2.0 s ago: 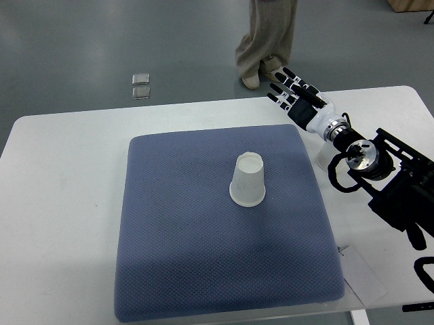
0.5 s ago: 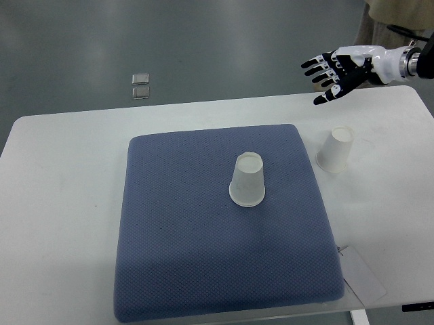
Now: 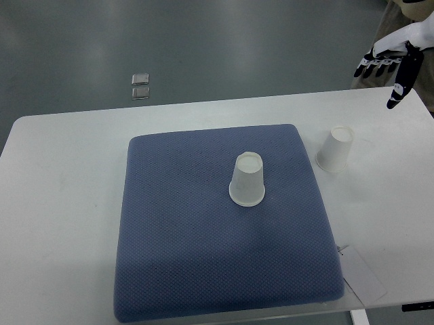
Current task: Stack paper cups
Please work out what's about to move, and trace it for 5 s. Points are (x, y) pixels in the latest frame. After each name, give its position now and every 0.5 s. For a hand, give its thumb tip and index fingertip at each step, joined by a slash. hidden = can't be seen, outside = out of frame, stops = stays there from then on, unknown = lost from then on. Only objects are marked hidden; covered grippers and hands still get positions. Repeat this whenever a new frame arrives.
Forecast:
five-fingered robot hand: (389, 108)/(355, 76) (383, 88)/(347, 57) (376, 115)/(343, 86) (363, 135)/(338, 105) (359, 145)/(337, 114) (355, 150)/(337, 122) (353, 150)/(337, 125) (349, 150)/(334, 125) (340, 151)/(325, 128) (339, 150)/(327, 131) (340, 142)/(330, 125)

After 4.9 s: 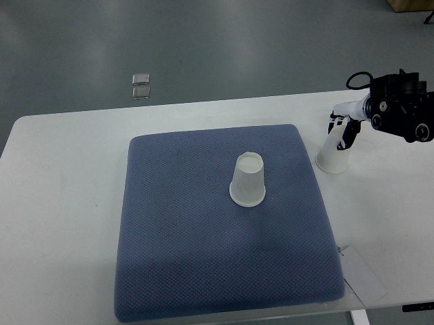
white paper cup: (334, 150) (340, 116) (345, 82) (338, 58) (285, 75) (249, 101) (249, 112) (249, 123) (254, 130) (254, 137) (253, 139)
five-fingered robot hand: (338, 149)/(329, 133) (346, 114)/(332, 98) (354, 79)/(336, 62) (349, 55)/(326, 38) (293, 72)/(268, 56) (257, 96)/(234, 80) (257, 108)/(235, 92) (257, 118)/(236, 103) (260, 126)/(241, 111) (259, 133)/(240, 120) (257, 136)/(237, 123)

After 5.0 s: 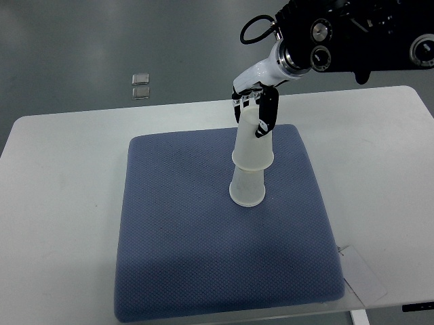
white paper cup: (253, 139) (252, 140) (253, 144) (253, 148) (251, 154) (251, 158) (250, 164) (248, 175) stops
five-fingered robot hand: (257, 136)/(237, 123) (256, 137)/(237, 123) (257, 142)/(239, 128) (256, 145)/(238, 131) (255, 151)/(238, 137) (256, 157)/(238, 142) (258, 154)/(235, 129) (263, 128)/(238, 94) (262, 53)/(257, 17) (277, 37)/(280, 21) (307, 50)/(306, 38)

